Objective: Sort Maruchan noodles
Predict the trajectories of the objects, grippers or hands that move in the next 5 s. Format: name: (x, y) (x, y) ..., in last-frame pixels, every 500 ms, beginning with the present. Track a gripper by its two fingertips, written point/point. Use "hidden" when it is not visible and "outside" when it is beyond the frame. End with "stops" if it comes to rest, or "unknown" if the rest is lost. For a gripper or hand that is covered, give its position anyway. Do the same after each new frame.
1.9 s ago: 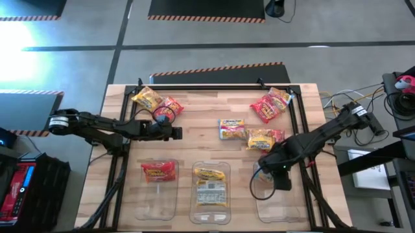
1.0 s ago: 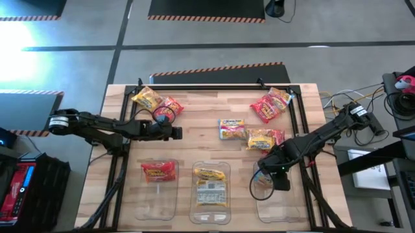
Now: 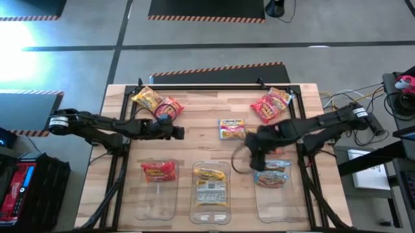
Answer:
red noodle packet: (169, 110) (169, 110) (170, 111) (174, 112) (179, 113) (186, 111) (188, 110) (188, 111) (190, 111) (191, 111) (195, 113)
robot's left gripper: (179, 132)/(184, 132) (178, 122)/(183, 123) (166, 112)/(172, 114) (162, 114)/(167, 115) (174, 116)/(179, 116) (184, 109)/(189, 110) (178, 113)/(183, 112) (181, 118)/(185, 117) (182, 113)/(187, 113) (180, 116)/(185, 115) (185, 120)/(190, 120)
robot's right gripper: (251, 156)/(252, 151) (215, 134)/(218, 130) (200, 124)/(203, 122) (197, 120)/(200, 118) (200, 113)/(202, 111) (204, 112)/(207, 111) (199, 119)/(201, 118) (198, 117)/(201, 116) (203, 119)/(206, 118) (202, 118)/(206, 117) (202, 114)/(206, 113)

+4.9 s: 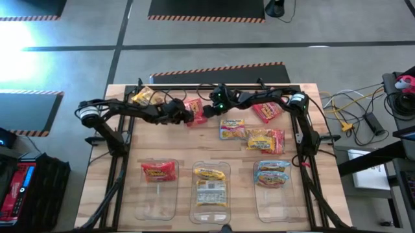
red noodle packet: (195, 113) (195, 114) (195, 114) (195, 115) (195, 116) (195, 116) (195, 118) (196, 122) (196, 125) (201, 124) (206, 122)
robot's left gripper: (184, 119)/(189, 119) (184, 122)/(189, 121) (183, 122)/(188, 122) (184, 123)/(189, 123) (186, 123)/(191, 123) (186, 123)/(191, 123) (187, 119)/(191, 119) (182, 117)/(186, 117) (185, 116)/(189, 117) (190, 115)/(193, 117) (195, 111)/(197, 115)
robot's right gripper: (202, 115)/(206, 114) (202, 114)/(206, 113) (200, 113)/(204, 112) (199, 115)/(203, 114) (198, 117)/(202, 116) (199, 116)/(201, 116) (199, 116)/(201, 115) (200, 116)/(202, 115) (201, 124)/(201, 123) (209, 126)/(209, 124) (214, 123)/(214, 119)

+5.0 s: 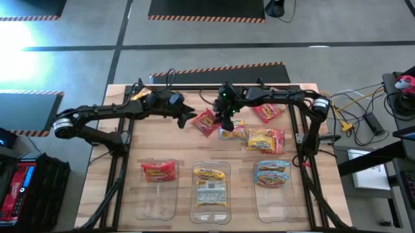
red noodle packet: (206, 122) (202, 118) (202, 116) (201, 116) (201, 118) (196, 124) (181, 136) (168, 156) (165, 171) stops
robot's left gripper: (195, 111)/(197, 115) (199, 109)/(201, 114) (200, 109)/(201, 114) (199, 112)/(200, 115) (199, 113)/(199, 116) (196, 112)/(197, 116) (181, 123)/(181, 126) (164, 150)/(164, 154) (160, 165)/(161, 169) (161, 169)/(162, 173) (161, 168)/(162, 173)
robot's right gripper: (214, 123)/(214, 119) (208, 117)/(208, 113) (207, 114)/(206, 110) (206, 113)/(206, 109) (212, 116)/(211, 111) (226, 113)/(226, 107) (232, 114)/(233, 109) (234, 123)/(236, 118) (240, 131)/(242, 127) stops

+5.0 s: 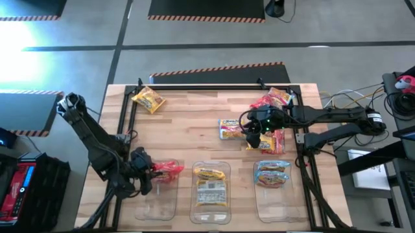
yellow noodle packet: (148, 99) (148, 99) (148, 99) (148, 99) (148, 99) (148, 99) (148, 99) (148, 99) (148, 99) (149, 99) (157, 102)
robot's left gripper: (161, 168)/(162, 173) (162, 167)/(164, 172) (161, 167)/(163, 173) (157, 167)/(160, 174) (152, 156)/(156, 164) (149, 137)/(156, 142) (156, 123)/(163, 128) (157, 107)/(165, 109) (153, 104)/(161, 106) (149, 104)/(157, 106) (161, 105)/(168, 107)

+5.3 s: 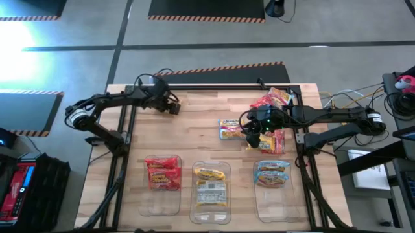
yellow noodle packet: (164, 104) (167, 104) (170, 104) (180, 115) (181, 115) (181, 115) (183, 116) (188, 120) (195, 123) (198, 124) (198, 124)
robot's left gripper: (170, 108)/(176, 110) (166, 102)/(173, 105) (157, 104)/(164, 106) (169, 114)/(176, 116) (171, 109)/(177, 111) (169, 107)/(176, 109) (171, 112)/(178, 115) (179, 116)/(184, 119) (185, 117)/(191, 119) (192, 109)/(198, 110) (189, 117)/(196, 118)
robot's right gripper: (241, 132)/(243, 128) (241, 132)/(243, 128) (241, 132)/(243, 128) (241, 132)/(243, 128) (241, 132)/(243, 128) (241, 132)/(243, 128) (241, 132)/(243, 128) (241, 132)/(243, 128) (241, 132)/(243, 128) (238, 130)/(240, 126) (232, 123)/(234, 118)

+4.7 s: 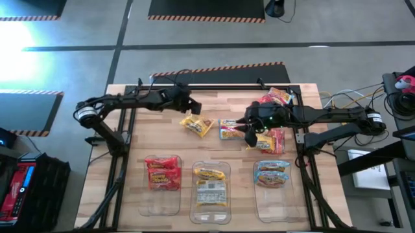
yellow noodle packet: (198, 124) (198, 124) (202, 125) (205, 125) (207, 124) (204, 126) stops
robot's left gripper: (193, 108)/(200, 109) (188, 121)/(196, 121) (190, 129)/(198, 129) (196, 130)/(203, 133) (190, 128)/(196, 133) (187, 125)/(194, 129) (186, 123)/(193, 127) (185, 124)/(192, 128) (193, 122)/(199, 124) (193, 126)/(199, 129) (192, 127)/(198, 130)
robot's right gripper: (235, 128)/(236, 123) (230, 123)/(232, 117) (226, 118)/(228, 114) (226, 115)/(229, 110) (226, 112)/(229, 109) (215, 121)/(217, 119) (213, 118)/(216, 116) (213, 118)/(217, 116) (213, 118)/(218, 116) (214, 118)/(219, 116) (213, 122)/(217, 120)

